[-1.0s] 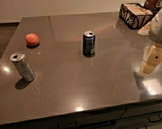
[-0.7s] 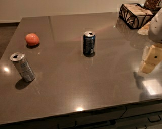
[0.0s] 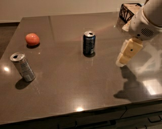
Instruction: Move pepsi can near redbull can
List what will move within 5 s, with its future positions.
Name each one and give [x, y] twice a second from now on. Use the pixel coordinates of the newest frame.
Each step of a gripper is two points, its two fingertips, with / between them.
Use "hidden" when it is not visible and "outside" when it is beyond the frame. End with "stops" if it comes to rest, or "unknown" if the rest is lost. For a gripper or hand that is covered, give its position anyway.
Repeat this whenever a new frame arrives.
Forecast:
blue pepsi can: [89, 43] [89, 43] [89, 43] [89, 43] [89, 43] [89, 43] [88, 42] [83, 42] [75, 44] [66, 49] [56, 54]
robot gripper: [119, 64]/[123, 50] [105, 58]/[110, 45] [95, 54]/[100, 41] [88, 51]/[93, 39] [84, 50]/[90, 38] [83, 47]/[88, 38] [84, 44]/[86, 39] [79, 44]/[81, 39] [72, 46]/[74, 40] [62, 52]/[65, 45] [53, 58]/[56, 50]

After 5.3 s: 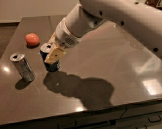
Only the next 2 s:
blue pepsi can: [50, 58] [48, 62] [46, 66] [45, 66] [45, 66]
robot gripper: [46, 61]/[49, 53] [44, 67]/[47, 58] [42, 71]/[45, 62] [41, 71]/[44, 62] [41, 70]/[44, 61]

